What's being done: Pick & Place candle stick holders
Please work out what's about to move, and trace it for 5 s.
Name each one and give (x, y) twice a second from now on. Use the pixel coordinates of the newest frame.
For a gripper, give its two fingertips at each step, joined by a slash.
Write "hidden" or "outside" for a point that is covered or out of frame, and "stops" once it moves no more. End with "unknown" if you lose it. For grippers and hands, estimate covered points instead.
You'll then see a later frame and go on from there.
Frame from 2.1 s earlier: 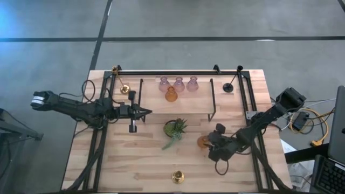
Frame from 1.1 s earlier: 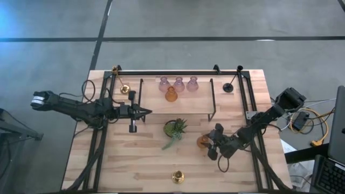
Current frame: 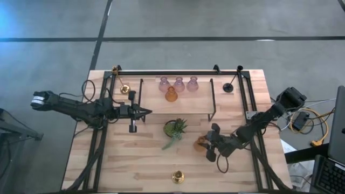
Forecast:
amber glass vase: (200, 144) (196, 126) (190, 103) (187, 101) (187, 97) (187, 96) stops
robot's right gripper: (198, 143)/(199, 139) (192, 123)/(193, 119) (188, 102)/(190, 98) (184, 99)/(186, 96) (184, 95)/(186, 92) (185, 93)/(187, 90) (184, 92)/(187, 89) (184, 92)/(186, 89) (183, 95)/(187, 88) (182, 95)/(188, 87) (180, 93)/(186, 83)

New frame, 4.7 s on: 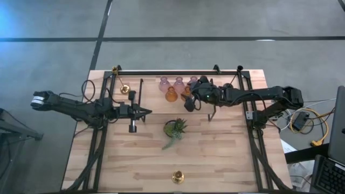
robot's left gripper: (151, 110)/(151, 111) (151, 110)/(151, 111) (151, 110)/(151, 111) (151, 110)/(151, 111) (150, 111)/(150, 111) (150, 111)/(150, 111) (150, 111)/(150, 111) (150, 110)/(150, 111) (149, 99)/(149, 99) (146, 88)/(146, 88) (144, 83)/(144, 84)
robot's right gripper: (181, 94)/(187, 85) (180, 91)/(186, 81) (185, 96)/(186, 88) (198, 110)/(198, 109) (204, 133)/(204, 133) (214, 132)/(214, 132) (227, 104)/(227, 104) (231, 92)/(231, 92) (232, 91)/(232, 91) (235, 86)/(236, 86) (236, 84)/(237, 84)

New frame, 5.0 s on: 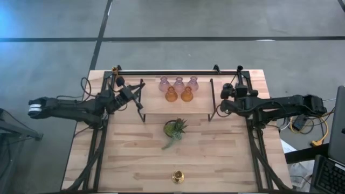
robot's right gripper: (236, 84)/(237, 84) (233, 83)/(240, 83) (233, 83)/(241, 83) (232, 83)/(239, 83) (232, 82)/(239, 82) (230, 80)/(237, 79) (229, 77)/(237, 77) (231, 76)/(237, 76) (232, 75)/(237, 75) (233, 75)/(233, 75) (235, 74)/(235, 74)

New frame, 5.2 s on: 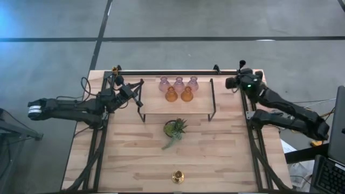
black candlestick holder: (236, 75) (246, 60) (228, 79) (211, 97) (195, 111) (185, 105) (181, 104) (181, 99) stops
robot's right gripper: (237, 71)/(237, 71) (244, 58)/(244, 58) (232, 70)/(232, 70) (211, 99)/(211, 99) (193, 110)/(193, 110) (182, 102)/(182, 102) (178, 102)/(178, 102) (179, 96)/(179, 96) stops

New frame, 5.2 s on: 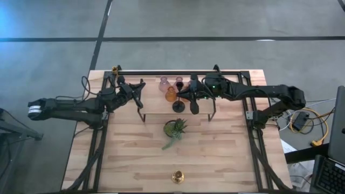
robot's right gripper: (177, 95)/(177, 95) (178, 94)/(178, 94) (178, 95)/(178, 95) (178, 94)/(178, 94) (177, 95)/(178, 94) (177, 96)/(178, 91) (188, 98)/(189, 90) (197, 124)/(196, 117) (197, 159)/(195, 153) (191, 174)/(189, 168) (180, 184)/(178, 178)

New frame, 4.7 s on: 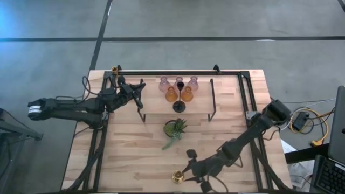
gold candlestick holder: (178, 177) (178, 175) (177, 177) (178, 176) (180, 173) (189, 157) (199, 140) (209, 119) (212, 96) (209, 90) (207, 89)
robot's right gripper: (184, 180)/(182, 174) (179, 180)/(176, 174) (182, 180)/(180, 174) (178, 179)/(177, 173) (177, 178)/(176, 173) (174, 179)/(174, 176) (185, 157)/(185, 157) (208, 115)/(208, 115) (212, 89)/(213, 89) (206, 84)/(206, 84) (204, 83)/(204, 83)

